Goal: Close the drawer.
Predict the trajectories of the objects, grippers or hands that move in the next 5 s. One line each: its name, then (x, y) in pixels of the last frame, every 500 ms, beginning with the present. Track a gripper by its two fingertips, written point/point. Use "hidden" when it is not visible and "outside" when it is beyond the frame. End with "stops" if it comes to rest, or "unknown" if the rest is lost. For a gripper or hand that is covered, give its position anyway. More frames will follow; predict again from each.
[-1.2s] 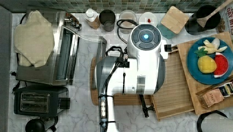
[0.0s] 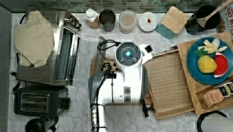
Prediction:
wooden drawer with black handle: (166, 85) (166, 85) (166, 85) (166, 85) (166, 85) (176, 82) (186, 79) (199, 75) (202, 74) stops
gripper: (131, 69)/(127, 68) (128, 77)/(124, 77) (130, 77)/(127, 78) (130, 86)/(127, 87) (137, 91)/(134, 92) (143, 89)/(140, 90) (154, 86)/(151, 88) (176, 81)/(173, 81) stops

